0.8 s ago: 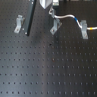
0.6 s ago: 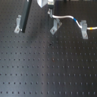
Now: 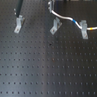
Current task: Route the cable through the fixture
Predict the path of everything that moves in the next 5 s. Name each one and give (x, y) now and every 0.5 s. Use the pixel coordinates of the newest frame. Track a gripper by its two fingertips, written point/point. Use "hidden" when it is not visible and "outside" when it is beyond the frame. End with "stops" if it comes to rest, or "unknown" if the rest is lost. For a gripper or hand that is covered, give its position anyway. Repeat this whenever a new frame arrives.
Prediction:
white cable with tape marks: (73, 21) (72, 22) (71, 23) (71, 25) (70, 25) (71, 26) (71, 28) (71, 28) (70, 27) (70, 26) (71, 27)
robot gripper: (51, 12)/(53, 11) (50, 12)/(52, 11) (49, 12)/(51, 11) (48, 11)/(50, 11) (48, 11)/(50, 11) (51, 11)/(52, 11) (57, 11)/(59, 11) (54, 10)/(56, 10) (51, 10)/(53, 10) (49, 10)/(51, 10) (52, 11)/(54, 11)

